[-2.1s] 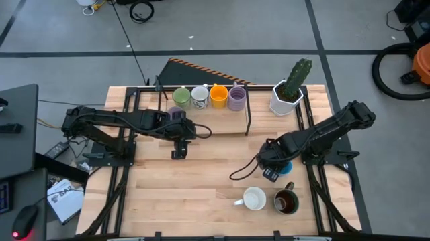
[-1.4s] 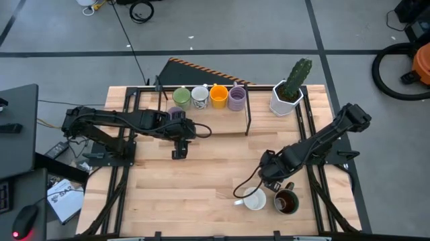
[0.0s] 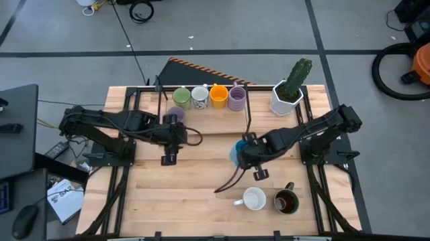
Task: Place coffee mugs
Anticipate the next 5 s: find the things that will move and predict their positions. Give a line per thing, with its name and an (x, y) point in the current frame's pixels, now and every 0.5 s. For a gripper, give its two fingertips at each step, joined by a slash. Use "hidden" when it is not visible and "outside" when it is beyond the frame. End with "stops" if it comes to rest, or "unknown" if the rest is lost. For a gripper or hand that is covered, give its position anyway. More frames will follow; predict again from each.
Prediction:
blue mug: (239, 153) hidden hidden hidden hidden hidden (231, 116) stops
robot's left gripper: (183, 140)/(183, 148) (180, 141)/(181, 149) (176, 145)/(176, 153) (173, 145)/(173, 153) (171, 145)/(172, 153) (171, 144)/(172, 152) (176, 132)/(176, 140) (205, 131)/(206, 138) (217, 120)/(218, 125) (224, 118)/(224, 122) (227, 112)/(224, 120)
robot's right gripper: (247, 160)/(246, 158) (232, 144)/(231, 143) (233, 126)/(232, 124) (234, 123)/(233, 122) (236, 123)/(235, 122) (239, 121)/(235, 115) (244, 120)/(242, 112) (252, 132)/(252, 125) (254, 140)/(254, 133) stops

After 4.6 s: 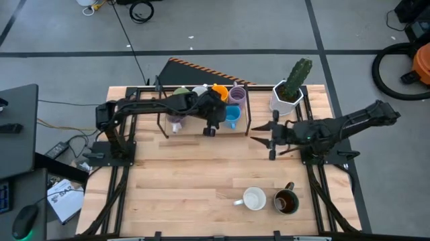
robot's left gripper: (225, 116)/(224, 121) (227, 112)/(224, 120) (226, 114)/(223, 121) (229, 112)/(227, 118) (227, 115)/(224, 122) (227, 117)/(223, 123) (225, 121)/(224, 123) (210, 126)/(209, 127) (199, 125)/(198, 126) (196, 125)/(195, 126) (196, 120)/(194, 123)

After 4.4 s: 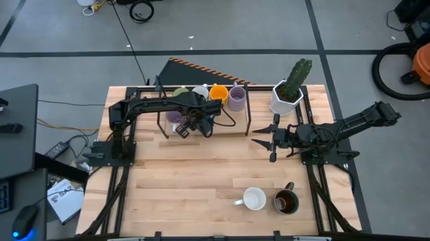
robot's left gripper: (196, 125)/(195, 126) (196, 123)/(195, 125) (197, 118)/(192, 123) (203, 111)/(199, 118) (220, 113)/(219, 121) (213, 116)/(212, 124) (207, 123)/(206, 131) (201, 125)/(200, 132) (197, 129)/(196, 136) (193, 130)/(192, 138) (195, 123)/(194, 131)

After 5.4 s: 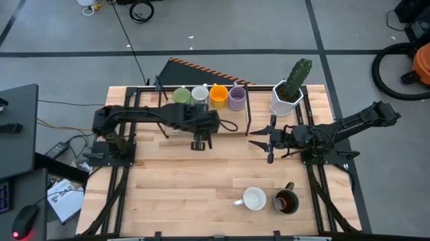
plain white mug: (253, 199) (253, 199) (253, 199) (253, 199) (253, 199) (251, 196) (247, 184) (240, 170) (232, 163) (230, 160) (230, 158)
robot's left gripper: (207, 125)/(206, 133) (207, 140)/(207, 148) (201, 152)/(200, 160) (196, 153)/(196, 161) (192, 149)/(192, 158) (190, 151)/(191, 160) (190, 147)/(191, 156) stops
robot's right gripper: (248, 140)/(249, 133) (243, 153)/(242, 145) (241, 171)/(240, 164) (250, 187)/(248, 180) (252, 193)/(249, 183) (250, 190)/(248, 185) (242, 176)/(241, 174) (232, 164)/(230, 163) (223, 158)/(218, 157) (224, 155)/(219, 149) (235, 163)/(233, 156)

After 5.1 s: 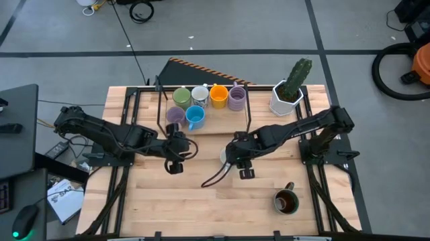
plain white mug: (230, 157) (230, 157) (229, 157) hidden hidden hidden (218, 120) (218, 119) (218, 114) stops
robot's left gripper: (190, 145)/(191, 154) (191, 138)/(193, 146) (191, 139)/(192, 147) (190, 140)/(192, 149) (186, 140)/(188, 149) (178, 137)/(179, 145) (175, 133)/(177, 142) (176, 134)/(177, 142) (176, 138)/(178, 146) stops
robot's right gripper: (235, 164)/(234, 156) (236, 170)/(233, 163) (236, 166)/(234, 163) (230, 158)/(229, 157) (227, 141)/(227, 140) (226, 128)/(225, 128) (224, 124)/(223, 123) (225, 122)/(223, 120) (225, 117)/(223, 115) (226, 116)/(222, 111) (229, 114)/(226, 108)

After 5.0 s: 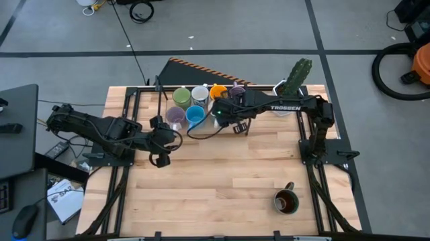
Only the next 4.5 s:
robot's right gripper: (229, 114)/(226, 108) (236, 110)/(235, 104) (229, 109)/(228, 103) (226, 109)/(225, 103) (228, 107)/(226, 101) (230, 124)/(230, 117) (246, 164)/(248, 157) (269, 191)/(267, 183) (279, 199)/(276, 192) (277, 198)/(274, 192)

